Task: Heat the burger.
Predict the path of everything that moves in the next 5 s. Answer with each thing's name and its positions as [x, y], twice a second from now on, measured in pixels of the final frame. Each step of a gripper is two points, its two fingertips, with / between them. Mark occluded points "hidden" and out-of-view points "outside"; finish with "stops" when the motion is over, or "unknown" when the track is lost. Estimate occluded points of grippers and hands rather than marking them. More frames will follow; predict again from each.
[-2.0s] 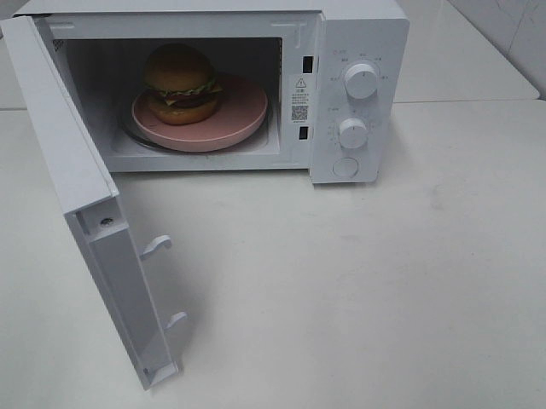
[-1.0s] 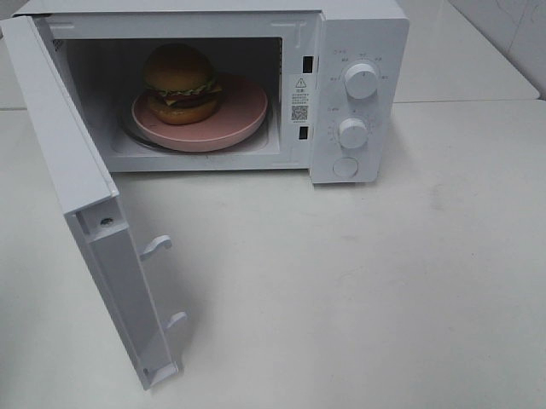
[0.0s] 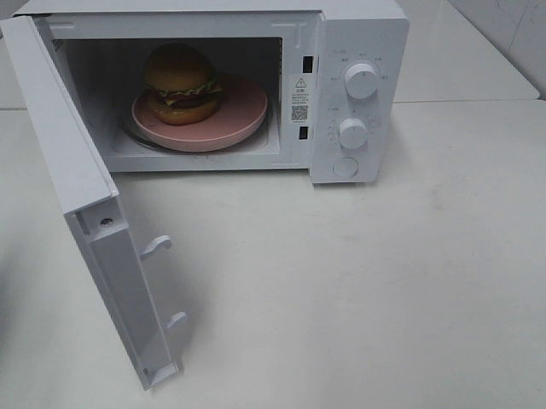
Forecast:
white microwave door: [90, 193] [97, 189] [104, 186] [164, 143] [174, 116] [175, 104] stops
left gripper: outside outside [49, 135]/[53, 143] [129, 114]/[133, 122] [177, 89]/[184, 93] [211, 82]/[218, 84] [226, 81]/[233, 83] [248, 114]/[257, 118] [233, 163]/[244, 169] [136, 170]/[147, 176] outside

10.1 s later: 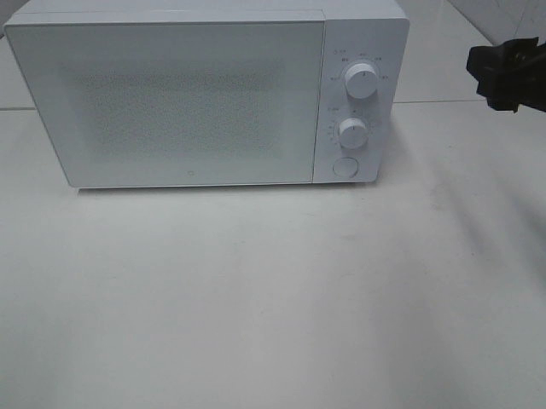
right gripper: [471, 58]/[510, 47] [432, 89]/[477, 83] [393, 119]/[444, 119] [356, 142]/[411, 146] [333, 134]/[384, 135] [324, 127]/[377, 128] [327, 128]/[377, 128] [332, 128]/[380, 128] [327, 131]/[376, 131] [329, 130]/[375, 130] [334, 129]/[369, 129]

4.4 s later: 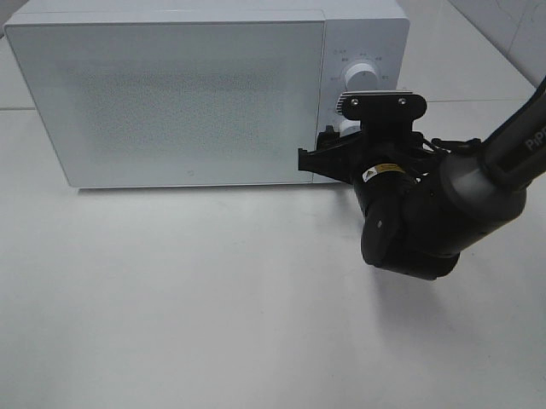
right gripper: [328, 130]/[375, 130] [334, 129]/[370, 129] [339, 128]/[365, 129] [339, 126]/[365, 132] [341, 123]/[364, 136] [346, 120]/[359, 142] [352, 119]/[353, 144] [356, 120]/[349, 146] [359, 120]/[346, 148] stops

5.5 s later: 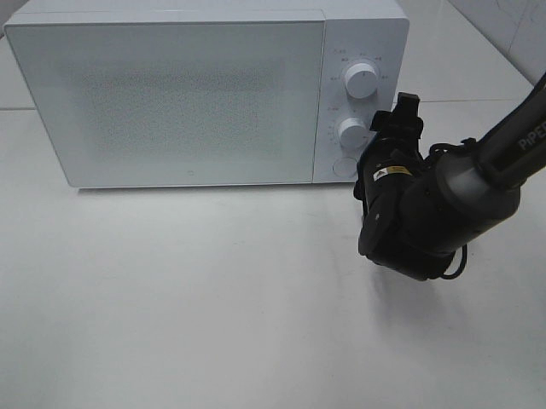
right gripper: [380, 117]/[362, 167] [364, 124]/[370, 179] [351, 135]/[383, 181] [363, 163]/[422, 156] [436, 193]/[478, 184] [510, 222]/[534, 212] outside outside outside outside outside

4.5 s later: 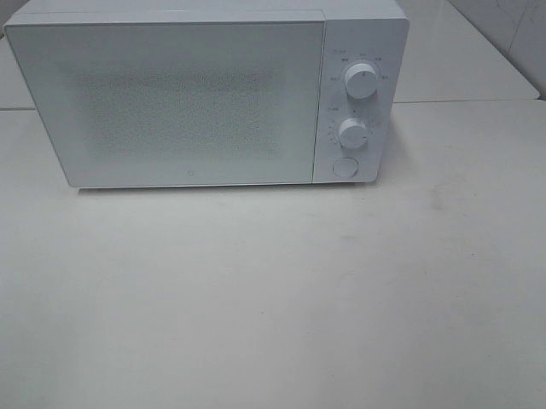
right gripper: outside outside outside [507, 68]/[543, 58] [464, 72]/[510, 66] [423, 119]/[492, 112] [391, 145]/[456, 142] [358, 170]/[420, 173] [361, 174]/[407, 195] [372, 171]/[400, 214] [381, 170]/[395, 230]

